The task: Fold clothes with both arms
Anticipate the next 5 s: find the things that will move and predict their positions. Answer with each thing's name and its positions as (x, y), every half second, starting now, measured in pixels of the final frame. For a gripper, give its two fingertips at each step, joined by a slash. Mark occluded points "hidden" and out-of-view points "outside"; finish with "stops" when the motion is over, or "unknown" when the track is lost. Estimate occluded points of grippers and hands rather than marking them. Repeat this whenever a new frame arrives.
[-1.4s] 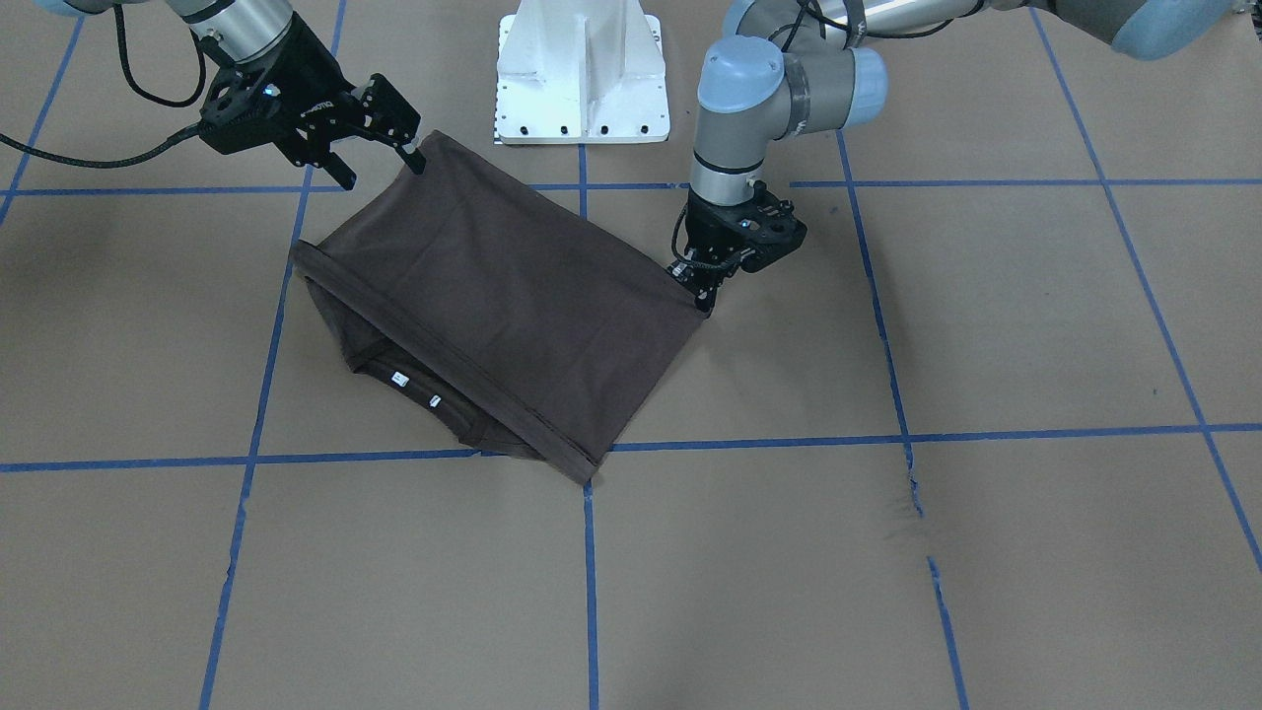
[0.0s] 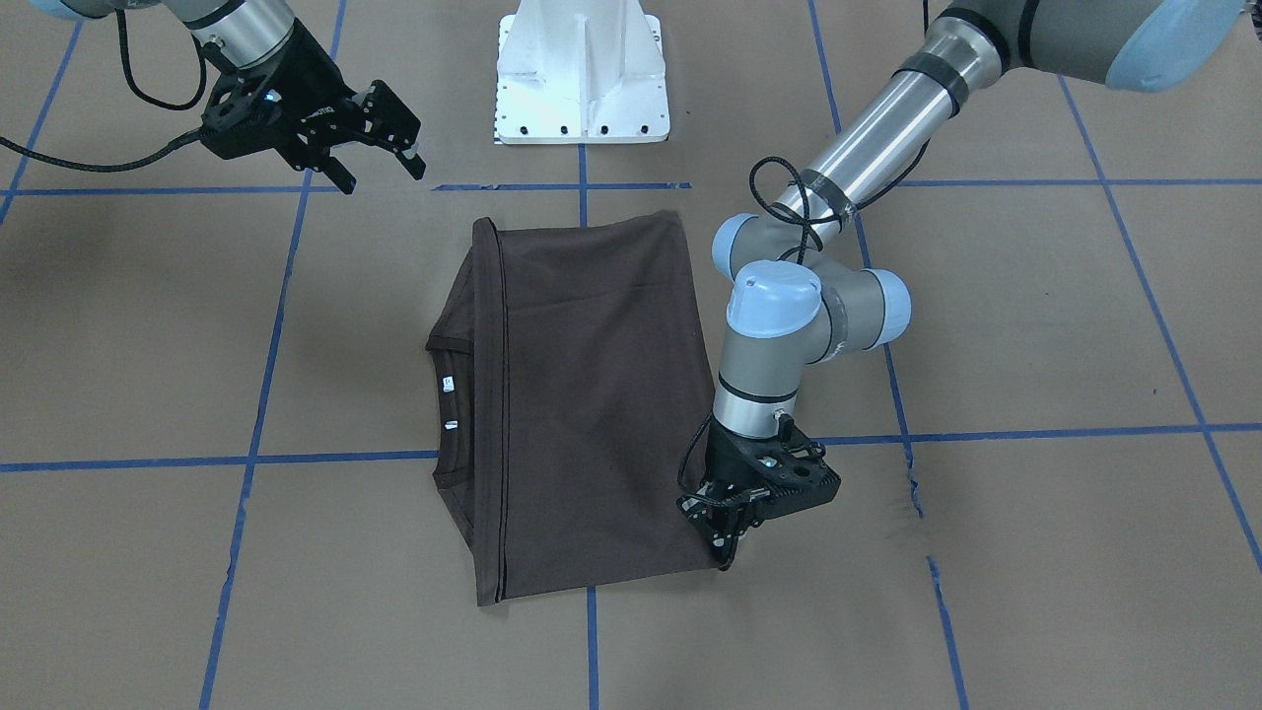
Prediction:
robot's left gripper: (723, 560)/(719, 561) (738, 558)/(686, 569) (740, 513)/(666, 526) (792, 408)/(714, 413) (802, 354)/(721, 357) (804, 353)/(724, 355) (807, 353)/(728, 356) (806, 352)/(727, 356) (800, 351)/(721, 354) (781, 345)/(704, 347) (771, 332)/(698, 335)
robot's right gripper: (421, 177)/(356, 191) (422, 193)/(358, 205) (426, 221)/(357, 231) (489, 251)/(418, 256) (513, 259)/(447, 259) (512, 258)/(448, 257) (504, 258)/(440, 258) (495, 262)/(431, 261) (478, 272)/(412, 271) (437, 278)/(369, 278) (454, 273)/(381, 278)

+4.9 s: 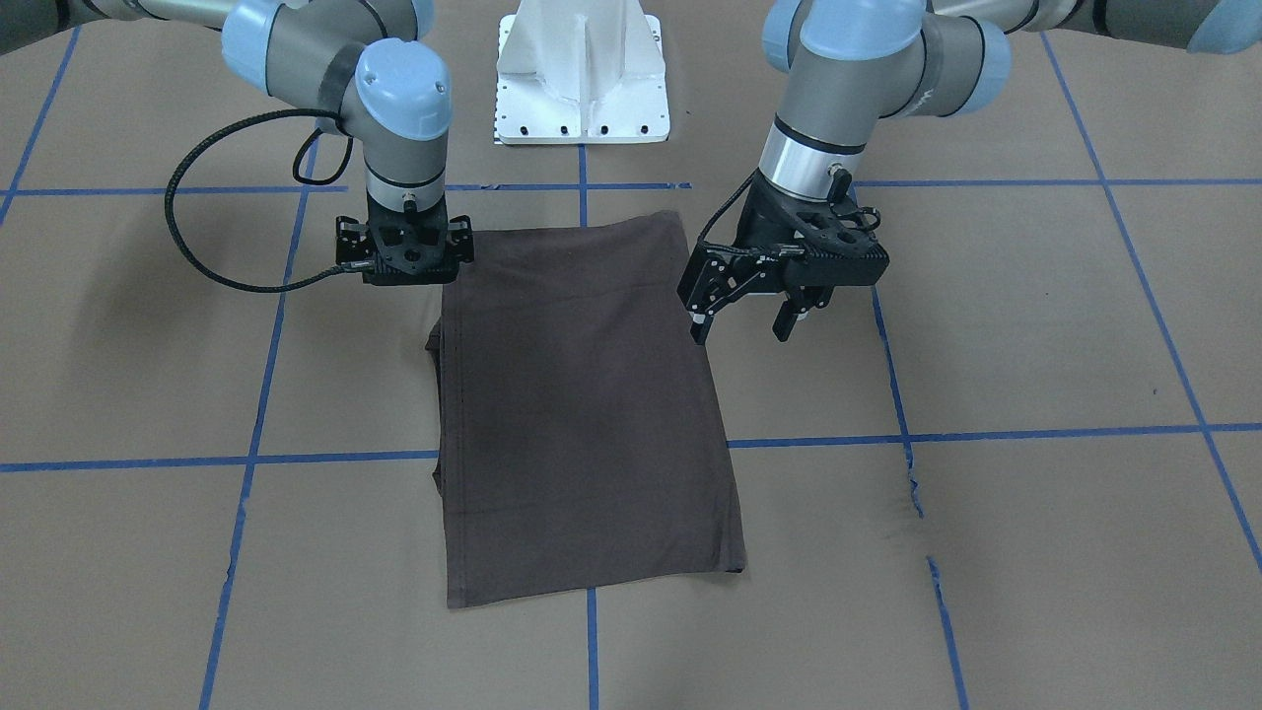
robot's left gripper: (774, 339)/(699, 341) (726, 262)/(667, 275) (685, 214)/(638, 235) (687, 219)/(644, 239) (687, 223)/(648, 243) (676, 232)/(657, 241) (667, 233)/(666, 233) (662, 217)/(661, 217) stops
robot's right gripper: (446, 275)/(374, 279) (476, 247)/(400, 258) (474, 231)/(396, 244) (471, 230)/(393, 242) (469, 229)/(390, 241) (465, 228)/(385, 240) (463, 227)/(383, 239) (478, 227)/(404, 223) (512, 227)/(457, 209) (516, 250)/(469, 222) (510, 257)/(464, 228)

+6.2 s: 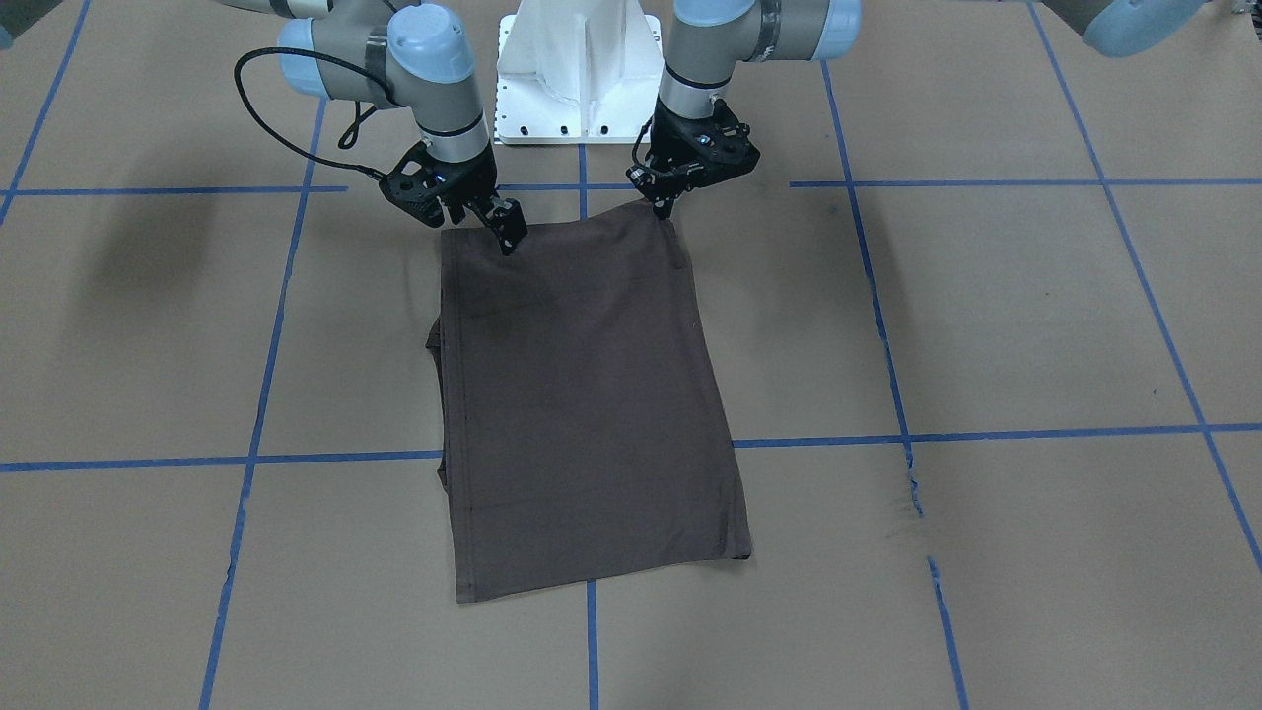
dark brown T-shirt: (586, 404) (586, 404) (586, 404) (586, 404) (586, 404) (586, 404) (593, 376) (600, 357) (604, 357) (609, 357) (612, 380)
robot's left gripper: (660, 218)/(659, 218) (660, 218)/(659, 219) (660, 219)/(659, 219) (661, 220)/(660, 220) (661, 221)/(661, 221) (662, 220)/(661, 220) (664, 207)/(663, 207) (672, 158)/(671, 158) (667, 156)/(667, 156) (689, 223)/(689, 223) (714, 326)/(713, 326)
robot's right gripper: (507, 252)/(461, 224) (504, 252)/(460, 225) (499, 251)/(467, 231) (500, 251)/(473, 235) (489, 248)/(487, 247) (494, 248)/(493, 248) (503, 222)/(502, 222) (518, 176)/(517, 176) (514, 191)/(513, 191) (516, 252)/(515, 252) (544, 365)/(543, 364)

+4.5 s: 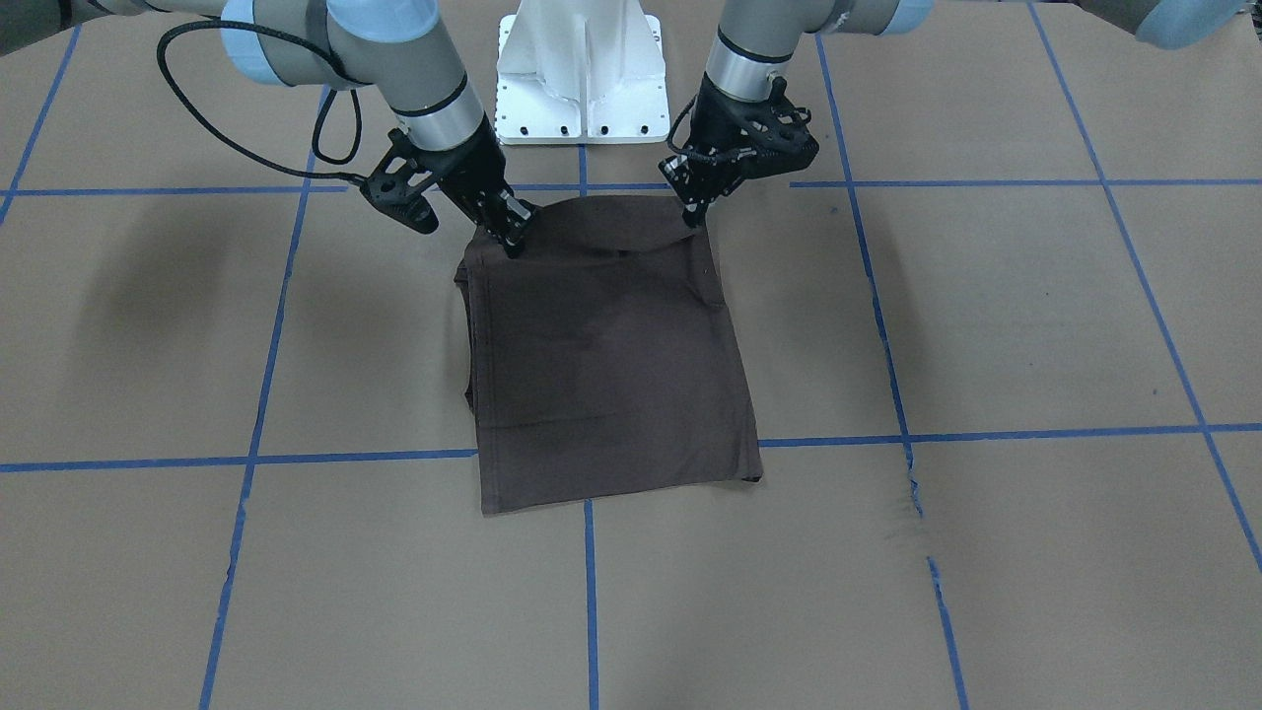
dark brown T-shirt: (609, 357) (612, 381) (615, 403) (613, 414) (613, 414) (613, 414) (613, 414) (615, 419) (618, 430) (622, 441) (629, 450)
robot's left gripper: (690, 226)/(689, 226) (714, 328)/(714, 329) (713, 405)/(712, 405) (809, 551)/(776, 564) (825, 548)/(757, 571) (742, 510)/(689, 525) (720, 510)/(694, 518) (710, 503)/(686, 509) (696, 506)/(695, 507) (771, 550)/(770, 550) (802, 561)/(800, 562)
robot's right gripper: (517, 255)/(516, 254) (545, 368)/(543, 367) (545, 446)/(544, 446) (525, 534)/(491, 514) (515, 557)/(451, 522) (487, 568)/(421, 531) (474, 573)/(409, 534) (468, 573)/(403, 535) (464, 573)/(401, 534) stops

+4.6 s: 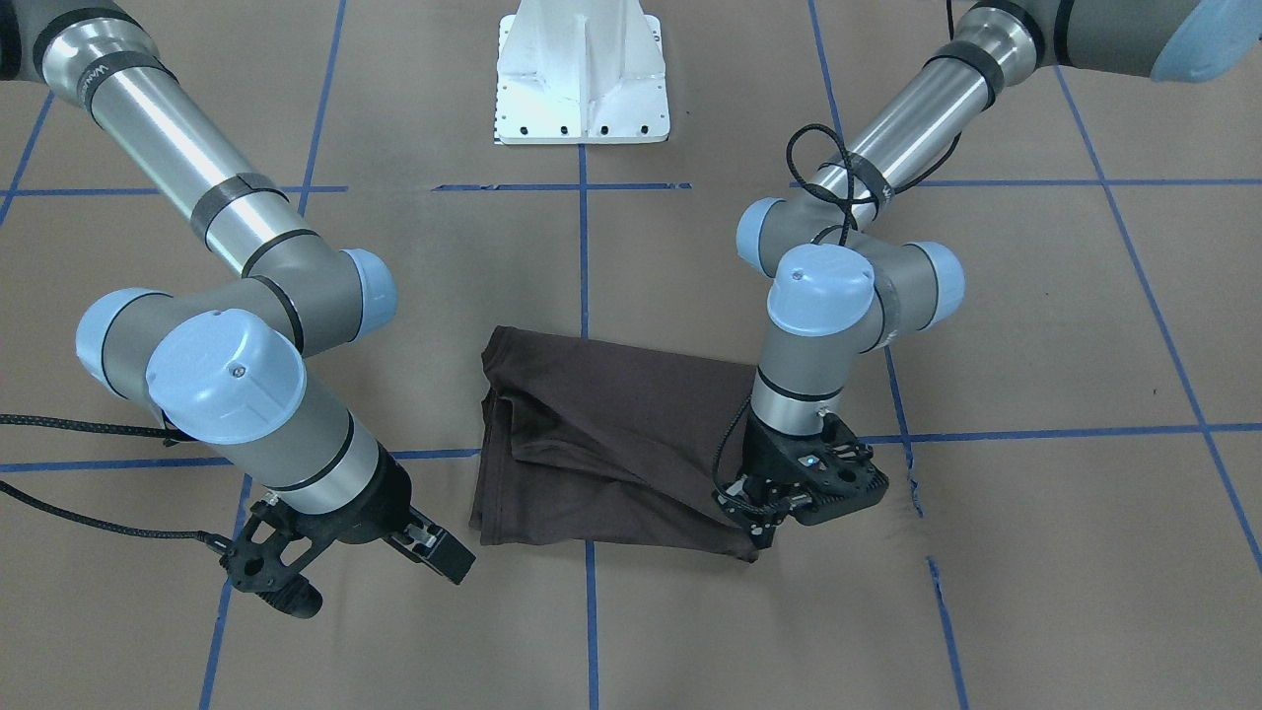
dark brown T-shirt: (623, 444) (632, 453) (640, 462) (647, 469) (647, 469) (647, 469) (647, 469) (647, 469) (641, 477) (635, 485) (623, 494)
robot's left gripper: (791, 557)/(790, 557) (813, 558)/(788, 566) (819, 537)/(746, 558) (809, 524)/(735, 543) (816, 517)/(743, 535) stops
robot's right gripper: (460, 573)/(397, 534) (458, 569)/(394, 531) (516, 505)/(445, 492) (570, 465)/(498, 475) (564, 462)/(509, 474) (557, 474)/(514, 483) (565, 481)/(530, 488) (557, 482)/(542, 485) (543, 492)/(543, 493) (510, 532)/(509, 532) (507, 543)/(464, 552)

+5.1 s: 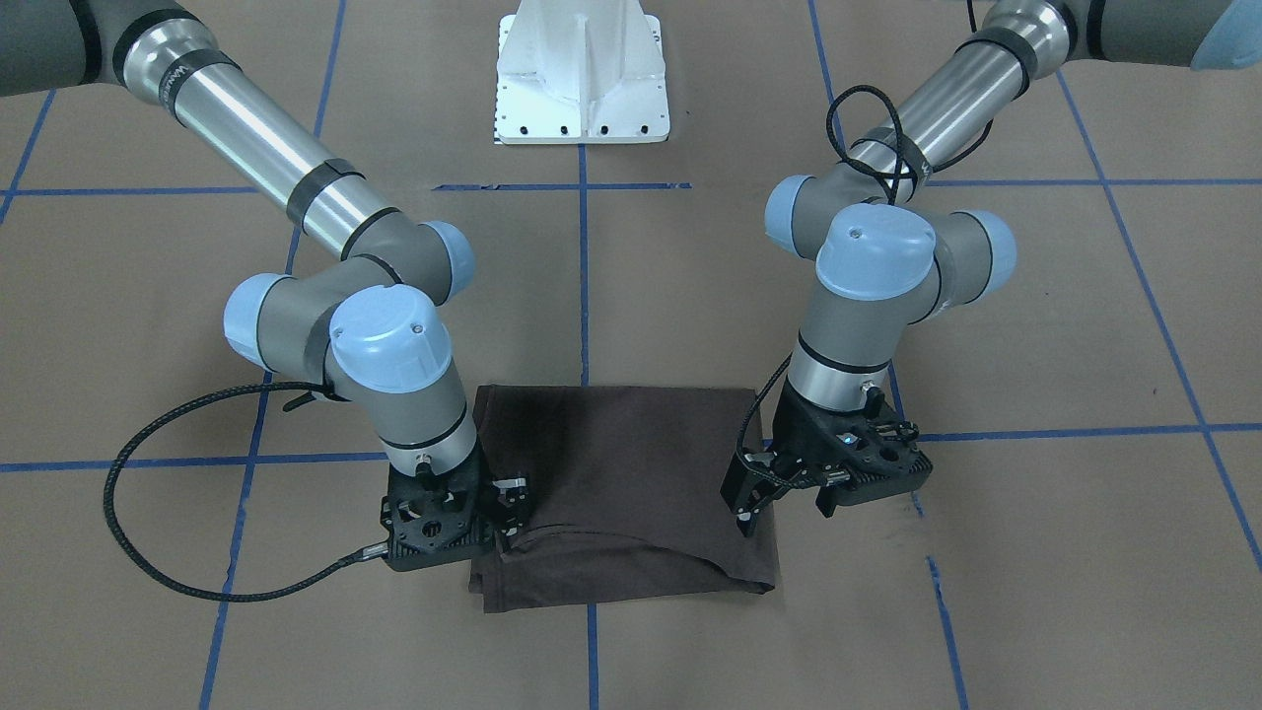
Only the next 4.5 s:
robot's left gripper: (820, 515)/(747, 533) (944, 452)/(867, 454) (1223, 358)/(1124, 350) outside outside outside stops
robot's right gripper: (502, 545)/(453, 555) (308, 537)/(214, 558) outside outside outside outside outside outside outside outside

